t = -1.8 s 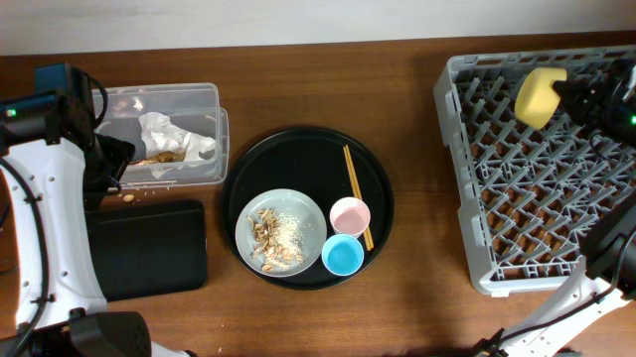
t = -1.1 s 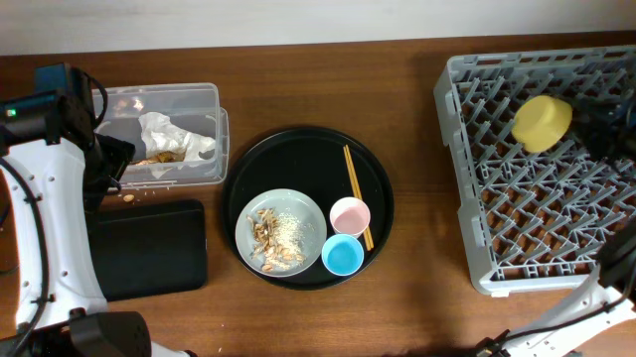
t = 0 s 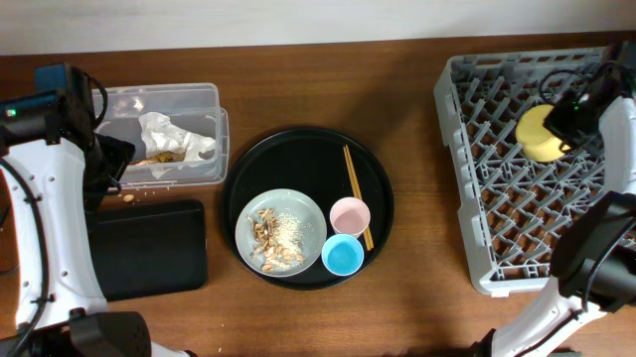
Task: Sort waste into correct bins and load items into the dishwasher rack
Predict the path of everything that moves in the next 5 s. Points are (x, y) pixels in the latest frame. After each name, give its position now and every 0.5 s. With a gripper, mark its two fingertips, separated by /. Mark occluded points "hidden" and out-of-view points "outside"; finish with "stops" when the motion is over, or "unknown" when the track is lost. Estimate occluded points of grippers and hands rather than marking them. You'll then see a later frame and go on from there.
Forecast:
pink cup: (350, 217) (350, 217) (350, 217) (350, 217) (350, 217) (350, 217) (349, 217) (348, 216) (368, 181) (532, 140) (535, 163)
robot's right gripper: (562, 134)/(562, 134) (564, 124)/(564, 125) (564, 137)/(564, 137) (510, 104)/(521, 109) (352, 187)/(397, 177) (309, 211)/(342, 207) (314, 210)/(343, 209) (325, 214)/(332, 213) (336, 183)/(336, 183) (522, 123)/(522, 123) (550, 146)/(550, 146)

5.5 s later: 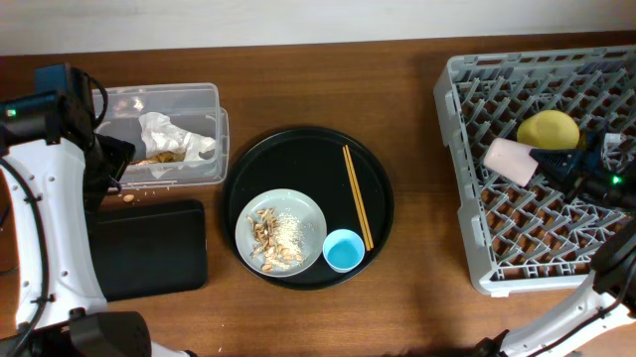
pink cup: (512, 162) (528, 187) (532, 198) (531, 199) (530, 199) (530, 199) (533, 203) (534, 204) (535, 206) stops
robot's right gripper: (531, 154)/(531, 154) (555, 181)/(554, 183) (583, 180)/(586, 199) (522, 161)/(522, 161) (533, 183)/(533, 183) (521, 170)/(521, 171) (524, 185)/(524, 185) (546, 195)/(546, 195) (540, 196)/(540, 196) (553, 193)/(556, 195) (377, 223)/(415, 216)

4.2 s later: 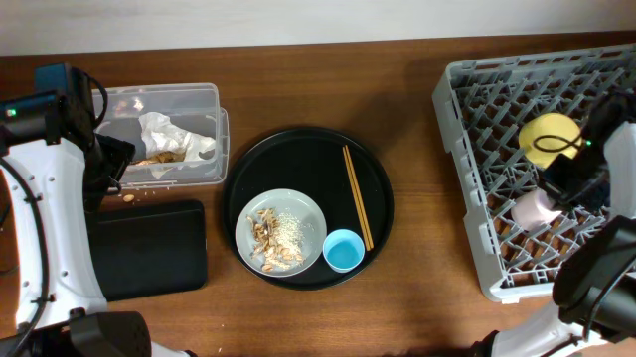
blue cup: (344, 251) (344, 251) (344, 251) (344, 251) (347, 241) (456, 150) (539, 128) (556, 151) (559, 166) (572, 174) (584, 182)
robot's right gripper: (552, 208)/(552, 208) (486, 180)/(520, 194) (328, 241)/(364, 230) (309, 250)/(332, 243) (327, 242)/(327, 242) (429, 114)/(430, 114) (545, 108)/(545, 108) (578, 142)/(578, 142) (599, 159)/(599, 159) (595, 162)/(595, 162) (608, 191)/(606, 203)

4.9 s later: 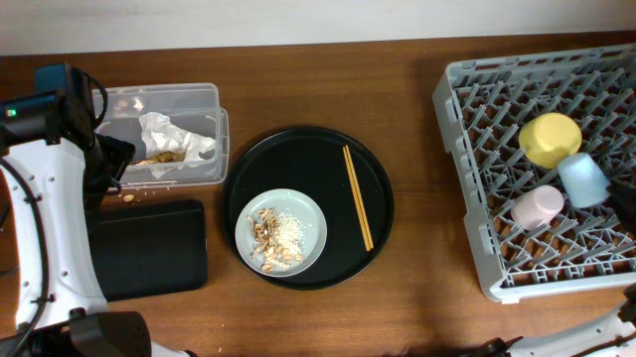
blue cup: (583, 180) (584, 188) (585, 196) (586, 200) (586, 200) (586, 200) (586, 200) (586, 200) (586, 200) hidden hidden
wooden chopstick: (360, 196) (360, 196) (360, 196) (360, 196) (360, 196) (360, 196) (360, 196) (361, 197) (368, 188) (471, 123) hidden
wooden chopstick: (357, 198) (357, 198) (357, 198) (357, 198) (357, 198) (357, 198) (357, 198) (343, 202) (328, 205) stops
robot's right gripper: (609, 188)/(607, 194) outside (579, 181)/(579, 182) (605, 200)/(605, 201) (585, 126)/(613, 152) (383, 158)/(399, 156) (355, 183)/(369, 180) (357, 190)/(369, 187) (364, 190)/(364, 190) (472, 97)/(473, 97) (485, 105)/(488, 104)

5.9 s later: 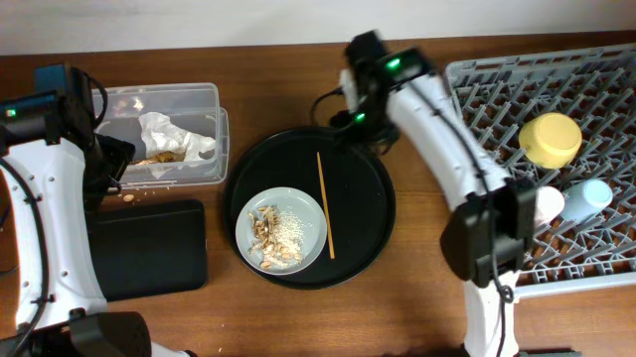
wooden chopstick: (325, 205) (327, 206) (333, 209) (362, 180) (417, 154) (481, 132) (513, 124) hidden hidden hidden hidden
robot's left gripper: (90, 225)/(118, 173) (90, 224)/(118, 173) (90, 224)/(118, 173) (90, 225)/(118, 173) (90, 224)/(118, 173) (90, 225)/(118, 173) (90, 225)/(118, 173) (90, 225)/(118, 173) (90, 224)/(118, 173) (90, 224)/(118, 173) (179, 213)/(223, 174)
robot's right gripper: (335, 151)/(364, 145) (315, 169)/(336, 167) (324, 180)/(328, 180) (374, 129)/(374, 129) (436, 109)/(436, 109) (479, 93)/(479, 93) (507, 81)/(507, 81) (462, 110)/(470, 109) (450, 114)/(473, 114) (501, 98)/(551, 115) (502, 98)/(551, 116)

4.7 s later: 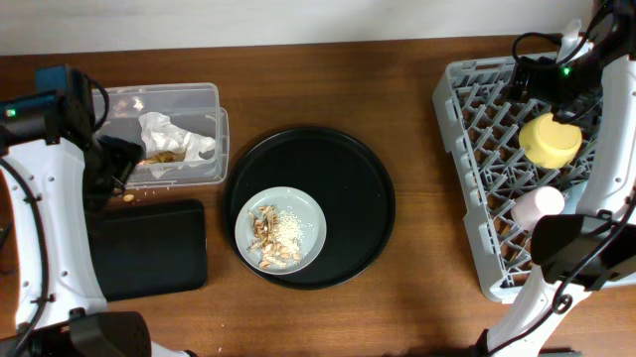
grey plate: (281, 230) (281, 230) (281, 230) (281, 230) (281, 228) (275, 227) (262, 222) (222, 214) (169, 211) (160, 217) (162, 224)
food scraps: (275, 237) (275, 237) (275, 237) (275, 237) (274, 236) (269, 235) (256, 228) (220, 221) (172, 220) (158, 227) (152, 237)
robot's left gripper: (103, 226)/(130, 175) (244, 202)/(298, 184) (315, 203)/(351, 203) (321, 215)/(342, 214) (319, 217)/(334, 216) (316, 225)/(316, 225) (310, 223)/(310, 223) (269, 197)/(269, 197) (209, 182)/(209, 182) (201, 179)/(201, 179) (186, 183)/(186, 183)

